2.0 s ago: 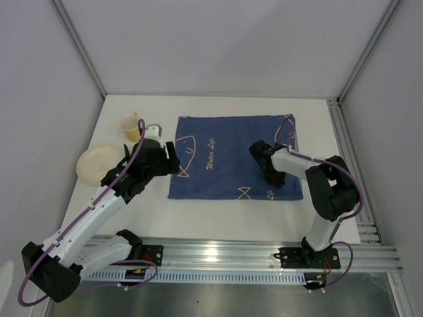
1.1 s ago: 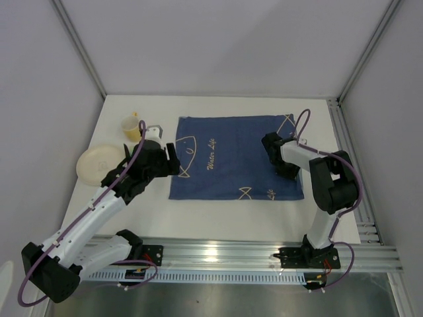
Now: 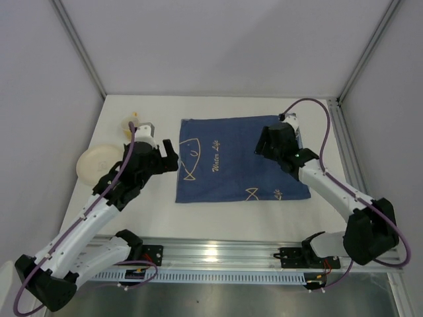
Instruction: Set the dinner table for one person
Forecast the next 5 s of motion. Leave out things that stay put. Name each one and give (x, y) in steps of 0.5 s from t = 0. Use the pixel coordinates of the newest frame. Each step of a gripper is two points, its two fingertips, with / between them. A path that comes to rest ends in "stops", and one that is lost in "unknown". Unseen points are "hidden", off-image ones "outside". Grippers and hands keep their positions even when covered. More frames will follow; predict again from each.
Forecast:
robot's left gripper: (154, 157)/(177, 155) (146, 149)/(170, 145) (145, 139)/(169, 134) (137, 131)/(158, 122) (138, 121)/(157, 112) (123, 121)/(139, 112) (126, 127)/(142, 117) (130, 129)/(145, 120) (130, 129)/(145, 121) (134, 130)/(144, 124) (135, 131)/(144, 126)
robot's right gripper: (258, 146)/(273, 150) (253, 135)/(273, 141) (266, 138)/(272, 140) (262, 142)/(281, 146) (262, 149)/(282, 152) (265, 152)/(285, 155) stops

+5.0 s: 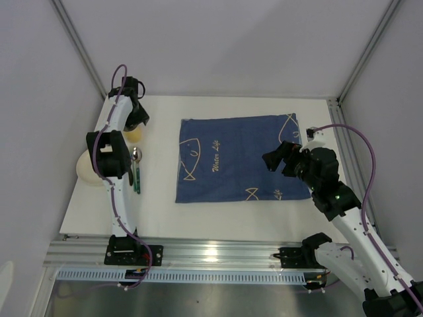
yellow mug: (131, 130) (132, 133) (132, 133) (133, 126) (146, 115) (166, 134) (183, 163) (194, 180) (189, 168) (170, 132) (164, 131)
robot's left gripper: (135, 131)/(144, 125) (140, 128)/(140, 128) (139, 128)/(139, 128) (140, 122)/(140, 122) (153, 111)/(153, 111) (178, 129)/(178, 129) (196, 167)/(196, 167) (205, 184)/(205, 184) (199, 175)/(199, 175) (175, 132)/(175, 132) (173, 129)/(173, 129)

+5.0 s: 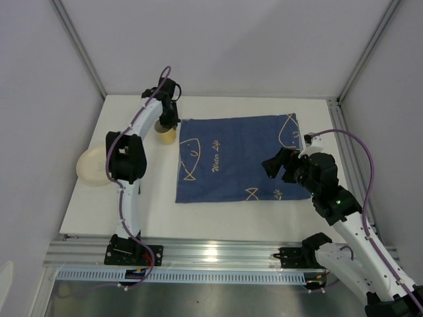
yellow mug: (165, 131) (152, 129) stops
robot's left gripper: (174, 129)/(174, 129) (160, 126)/(160, 126) (159, 128)/(160, 128) (156, 126)/(162, 124) (148, 109)/(161, 105) (112, 130)/(121, 122) (117, 145)/(123, 137) (118, 146)/(122, 139) (116, 149)/(120, 143) (116, 154)/(119, 150) (118, 150)/(118, 150)
robot's right gripper: (264, 162)/(284, 165) (264, 162)/(284, 165) (263, 162)/(284, 165) (263, 164)/(283, 166) (262, 163)/(282, 166) (262, 164)/(282, 167) (265, 165)/(285, 167) (269, 172)/(288, 176) (272, 174)/(291, 179) stops

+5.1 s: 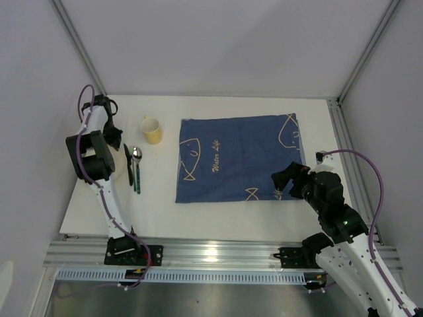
round cream plate: (101, 163) (100, 155) (113, 147) (140, 131) (195, 130) (224, 170) (222, 181) stops
robot's left gripper: (117, 150)/(117, 150) (114, 135)/(114, 135) (128, 126)/(128, 126) (156, 110)/(156, 110) (208, 129)/(208, 129) (234, 196)/(234, 196) (222, 199)/(222, 199) (221, 194)/(221, 196) (219, 166)/(220, 167) (173, 147)/(182, 147) (167, 159)/(176, 159)
robot's right gripper: (273, 175)/(293, 180) (273, 175)/(293, 180) (273, 175)/(292, 180) (270, 175)/(290, 179) (265, 171)/(285, 174) (263, 167)/(283, 170) (263, 167)/(283, 169) (263, 167)/(283, 169) (260, 164)/(279, 167) (238, 151)/(259, 149) (224, 164)/(238, 151)

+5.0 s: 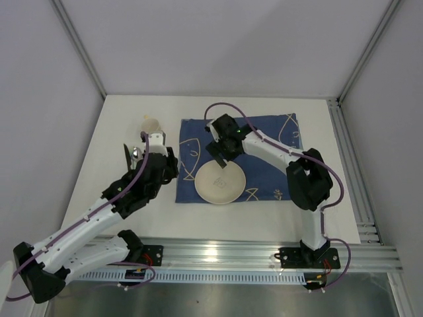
round cream plate: (220, 182) (220, 182) (212, 181) (212, 175) (233, 154) (238, 153) (237, 156) stops
robot's left gripper: (167, 159)/(176, 159) (167, 162)/(175, 162) (167, 162)/(175, 162) (169, 162)/(177, 162) (170, 160)/(179, 161) (170, 159)/(179, 160) (172, 160)/(180, 161) (170, 160)/(182, 161) (159, 158)/(182, 156) (159, 154)/(183, 152) (139, 148)/(160, 140)
robot's right gripper: (224, 164)/(238, 151) (223, 170)/(232, 159) (224, 164)/(224, 164) (227, 158)/(227, 158) (256, 139)/(256, 139) (259, 141)/(259, 141) (260, 146)/(260, 146) (258, 147)/(262, 145) (254, 140)/(264, 137) (252, 120)/(252, 120) (243, 132)/(263, 132)

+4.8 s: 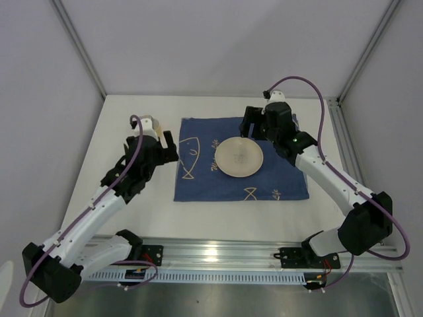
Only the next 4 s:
yellow mug: (151, 130) (151, 130) (151, 130) (151, 130) (153, 131) (155, 131) (156, 133) (167, 139) (181, 153)
robot's left gripper: (151, 149)/(174, 145) (143, 144)/(161, 136) (147, 130)/(162, 122) (140, 132)/(154, 126) (144, 135)/(151, 132) (148, 133)/(148, 133) (147, 135)/(147, 135) (149, 129)/(149, 129) (172, 154)/(172, 154)
robot's right gripper: (241, 127)/(260, 128) (248, 137)/(261, 137) (254, 149)/(269, 149) (256, 151)/(269, 151) (257, 151)/(269, 151) (257, 151)/(270, 151) (257, 152)/(269, 152) (253, 154)/(265, 153) (253, 155)/(265, 154)

